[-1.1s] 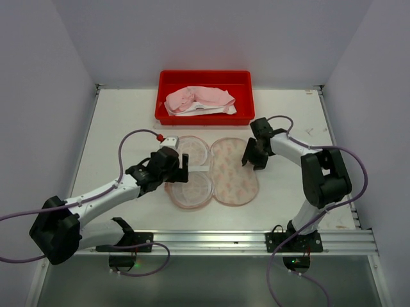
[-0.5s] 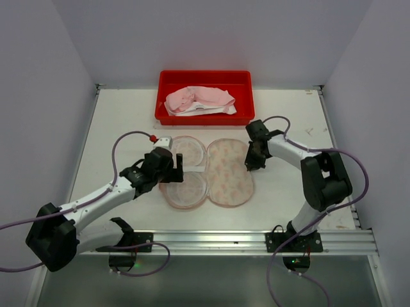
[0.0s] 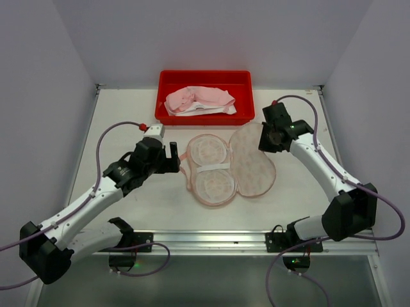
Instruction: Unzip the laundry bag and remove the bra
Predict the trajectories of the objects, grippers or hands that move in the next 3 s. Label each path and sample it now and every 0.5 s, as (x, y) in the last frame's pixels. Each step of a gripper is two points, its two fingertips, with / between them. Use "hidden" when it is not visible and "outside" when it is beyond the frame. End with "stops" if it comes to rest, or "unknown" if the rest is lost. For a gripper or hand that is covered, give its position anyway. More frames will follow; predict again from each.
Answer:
floral mesh laundry bag: (231, 165) (215, 166) stops
robot's left gripper: (158, 161)/(179, 162) (150, 160)/(171, 160) (148, 163)/(170, 163) (145, 160)/(167, 157) (105, 132)/(131, 125) (62, 140)/(92, 132) (65, 149)/(94, 141)
robot's right gripper: (263, 149)/(263, 149) (218, 151)/(218, 151) (189, 164)/(199, 166) (220, 138)/(238, 143) (308, 127)/(333, 135) (333, 160)/(361, 162) (332, 164)/(360, 165)

